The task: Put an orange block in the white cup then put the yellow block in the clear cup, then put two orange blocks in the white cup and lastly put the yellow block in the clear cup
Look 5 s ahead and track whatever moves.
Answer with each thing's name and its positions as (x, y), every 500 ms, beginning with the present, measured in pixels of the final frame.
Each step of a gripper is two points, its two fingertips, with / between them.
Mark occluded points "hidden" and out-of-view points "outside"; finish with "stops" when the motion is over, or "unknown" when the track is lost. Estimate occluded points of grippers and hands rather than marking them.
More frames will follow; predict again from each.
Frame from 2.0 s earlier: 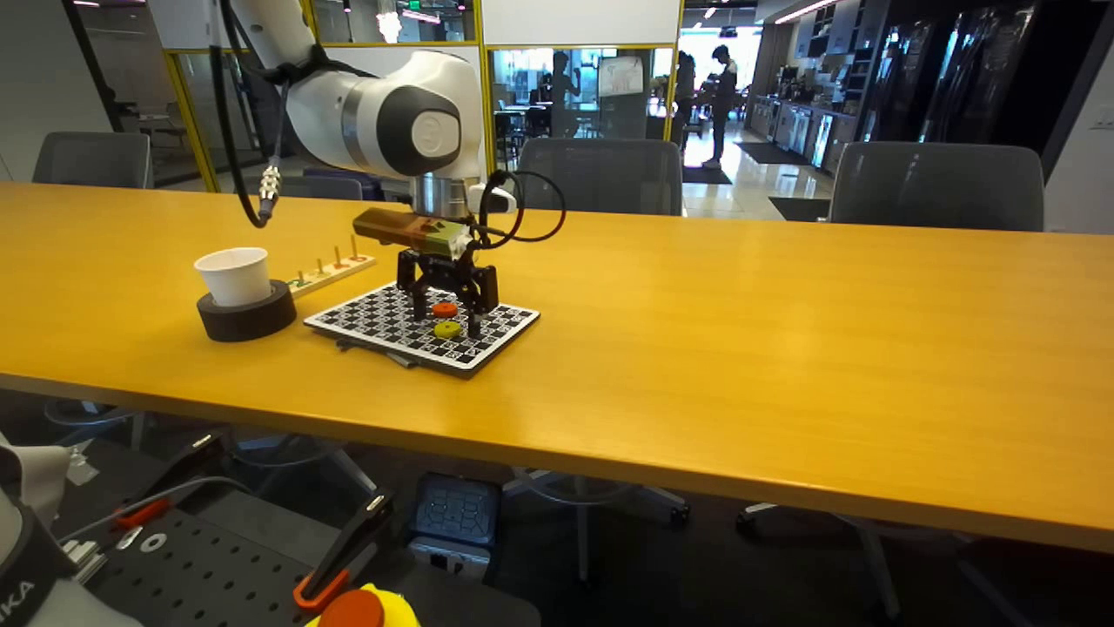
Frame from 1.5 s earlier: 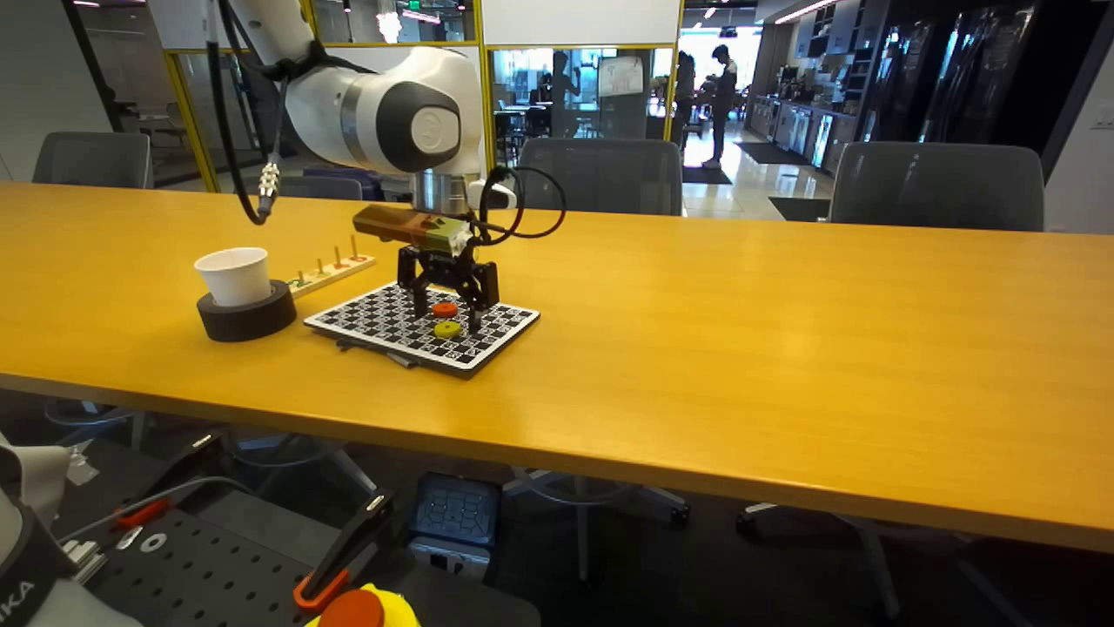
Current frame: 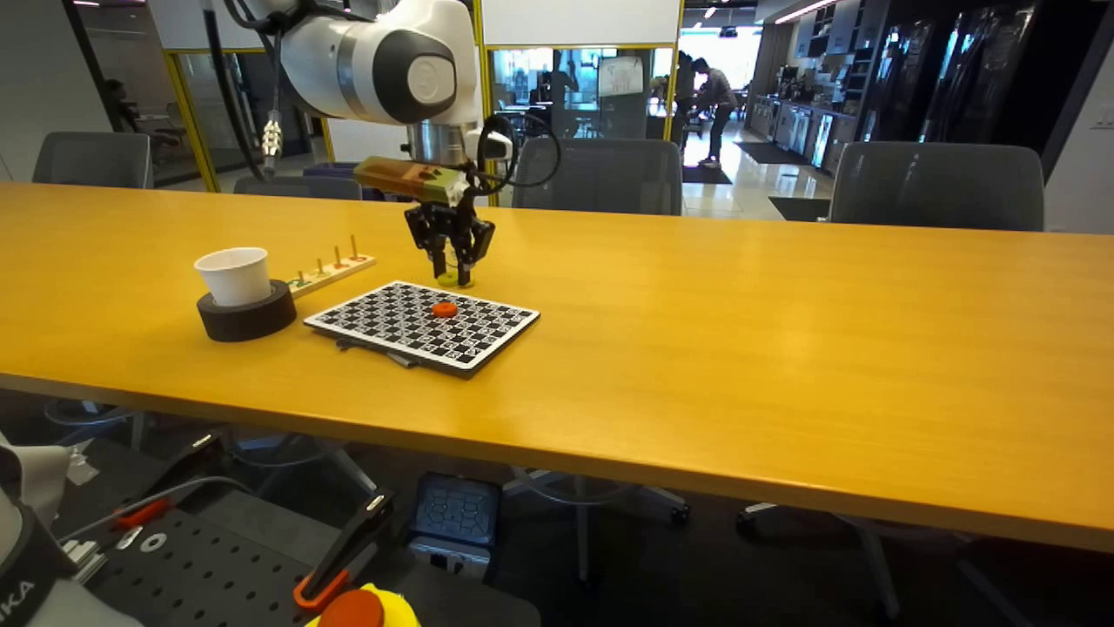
yellow round block: (449, 279) (444, 223) (454, 248) (463, 272) (463, 274) (463, 277) (463, 277) (463, 277) hidden hidden hidden
gripper: (463, 283)/(442, 278) (458, 222)/(438, 218) (465, 214)/(446, 211) (475, 220)/(445, 214) (475, 223)/(431, 215) (453, 246)/(408, 236) (439, 284)/(395, 272) (447, 305)/(407, 292) (457, 320)/(419, 304) (464, 314)/(427, 298) (462, 316)/(438, 305)

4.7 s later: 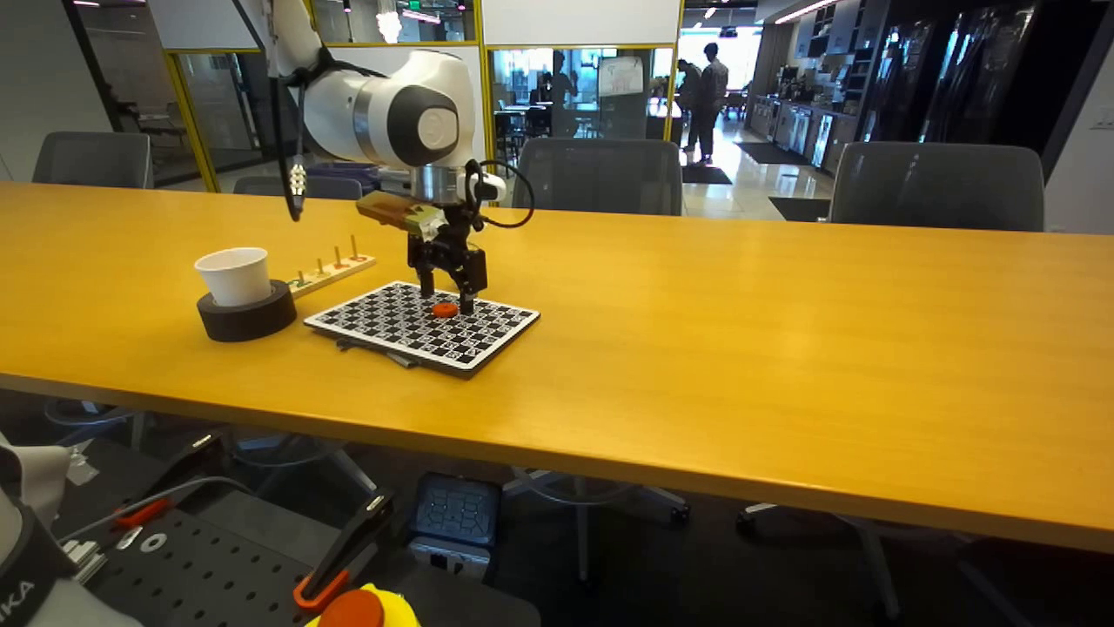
orange round block: (446, 310) (447, 310) (439, 307) (375, 279) (301, 248) (268, 243) (242, 242) (228, 242) hidden hidden hidden
gripper: (466, 313)/(429, 297) (461, 315)/(444, 307) (453, 310)/(436, 303) (392, 282)/(373, 276) (319, 249)/(299, 247) (276, 238)/(254, 237) (254, 241)/(230, 239) (250, 243)/(220, 239) (260, 237)/(206, 232) (232, 214)/(179, 209) (212, 183)/(166, 174)

